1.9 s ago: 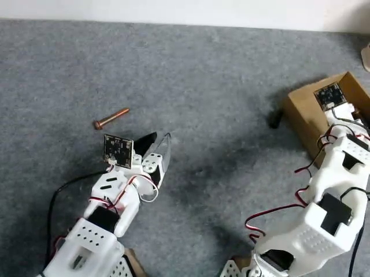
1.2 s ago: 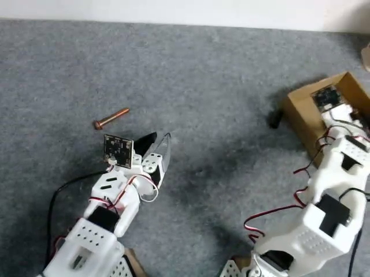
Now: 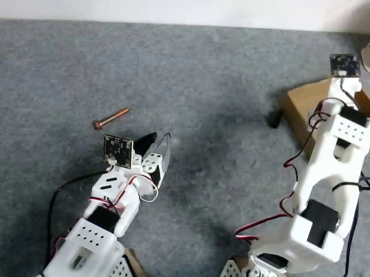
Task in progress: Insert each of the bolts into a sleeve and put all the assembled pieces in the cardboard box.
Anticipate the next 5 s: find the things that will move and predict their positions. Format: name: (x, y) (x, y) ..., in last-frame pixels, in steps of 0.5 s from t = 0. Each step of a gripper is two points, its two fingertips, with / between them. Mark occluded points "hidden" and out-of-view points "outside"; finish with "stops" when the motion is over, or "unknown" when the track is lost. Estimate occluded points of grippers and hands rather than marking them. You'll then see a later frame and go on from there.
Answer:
left gripper: (156, 133)/(169, 134) (132, 129)/(145, 128) stops
right gripper: (327, 123)/(342, 120) (293, 114)/(308, 111) (286, 116)/(301, 113) (276, 118)/(291, 118) (277, 115)/(292, 119) (276, 115)/(291, 120) (274, 115)/(289, 120) (273, 115)/(287, 119) (274, 110)/(286, 114) (266, 118)/(277, 122) (269, 117)/(280, 120)

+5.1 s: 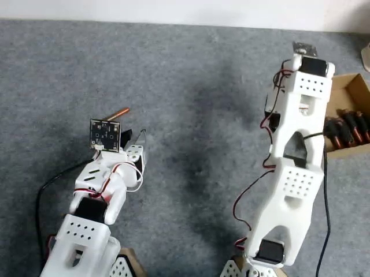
black sleeve: (275, 121) (283, 114) (281, 121) (266, 146) hidden hidden hidden hidden hidden (231, 163) (226, 162)
left gripper: (131, 130)/(145, 130) (122, 129)/(135, 127) (108, 125)/(119, 119) (100, 125)/(110, 117) (99, 129)/(108, 120) (97, 133)/(108, 125) (110, 126)/(125, 118) (110, 125)/(122, 110) (105, 129)/(114, 112) (101, 128)/(106, 112) (100, 128)/(101, 113)
right gripper: (271, 117)/(282, 119) (279, 110)/(290, 113) (277, 116)/(288, 119) (262, 140)/(273, 142) (256, 151)/(267, 152) (253, 157)/(264, 157) (249, 160)/(260, 160) (247, 161)/(258, 161) (243, 163)/(254, 163) (225, 159)/(237, 158) (220, 159)/(231, 157)

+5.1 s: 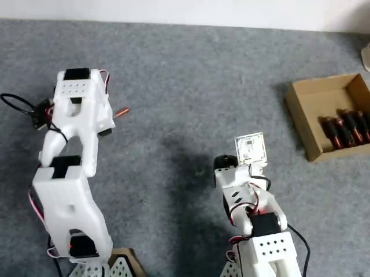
left gripper: (100, 128)/(99, 113) (103, 129)/(101, 115) (101, 129)/(99, 116) (102, 130)/(98, 119) (103, 130)/(99, 121) (104, 129)/(99, 121) (105, 129)/(99, 120) (106, 128)/(100, 120) (107, 127)/(100, 119) (107, 126)/(101, 118) (107, 128)/(103, 120)

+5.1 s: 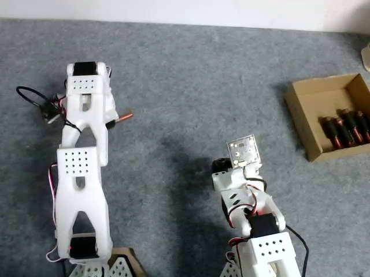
copper bolt: (115, 121) (120, 137) (120, 151) (114, 146) (123, 142) (123, 142) (124, 142) (125, 143) (129, 148) (145, 145) (155, 143)
black sleeve: (222, 165) (222, 165) (222, 165) (222, 165) (222, 164) (219, 157) (217, 150) (216, 144) (216, 144) (216, 144) (200, 152)
left gripper: (108, 128)/(104, 120) (110, 140)/(110, 132) (110, 150)/(114, 143) (106, 141)/(113, 137) (119, 134)/(126, 134) (120, 134)/(127, 134) (121, 133)/(129, 134) (122, 135)/(130, 136) (127, 139)/(134, 140) (142, 136)/(150, 137) (151, 134)/(159, 134)
right gripper: (216, 162)/(228, 160) (216, 162)/(228, 160) (216, 162)/(228, 160) (216, 162)/(228, 160) (215, 161)/(227, 158) (213, 153)/(225, 151) (211, 146)/(223, 143) (209, 140)/(221, 137) (209, 140)/(221, 137) (209, 140)/(221, 137) (193, 148)/(204, 144)

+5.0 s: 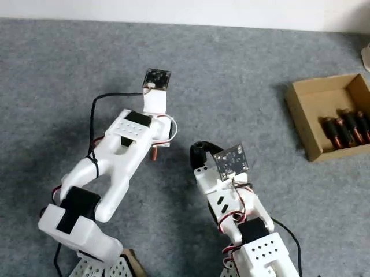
copper bolt: (155, 143) (155, 143) (156, 124) (153, 114) (155, 108) (169, 118) (170, 123) (174, 129) (173, 132) (171, 132) (172, 126)
black sleeve: (200, 152) (200, 151) (200, 150) (199, 145) (195, 143) (186, 148) (184, 149) stops
left gripper: (151, 134)/(159, 134) (151, 134)/(159, 134) (152, 119)/(161, 119) (149, 111)/(159, 108) (148, 105)/(160, 103) (161, 112)/(173, 109) (162, 117)/(174, 115) (165, 123)/(178, 121) (165, 126)/(178, 124) (164, 128)/(176, 126) (170, 132)/(185, 133)
right gripper: (193, 148)/(204, 144) (193, 147)/(204, 143) (192, 146)/(204, 142) (191, 141)/(203, 137) (187, 140)/(199, 135) (179, 144)/(190, 139) stops

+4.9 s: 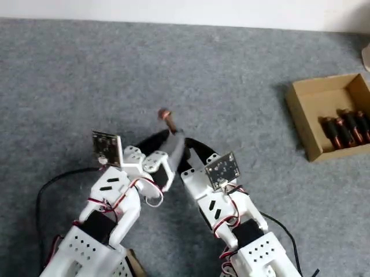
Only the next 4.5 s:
copper bolt: (172, 126) (175, 125) (175, 125) (175, 125) (175, 125) (174, 124) (171, 123) (167, 127) (162, 142) (163, 141)
left gripper: (168, 131)/(181, 131) (175, 136)/(199, 139) (169, 133)/(180, 134) (166, 132)/(186, 133) (167, 129)/(186, 130) (171, 129)/(188, 127) (169, 127)/(183, 124) (168, 128)/(178, 125) (170, 130)/(175, 130) (171, 127)/(176, 127)

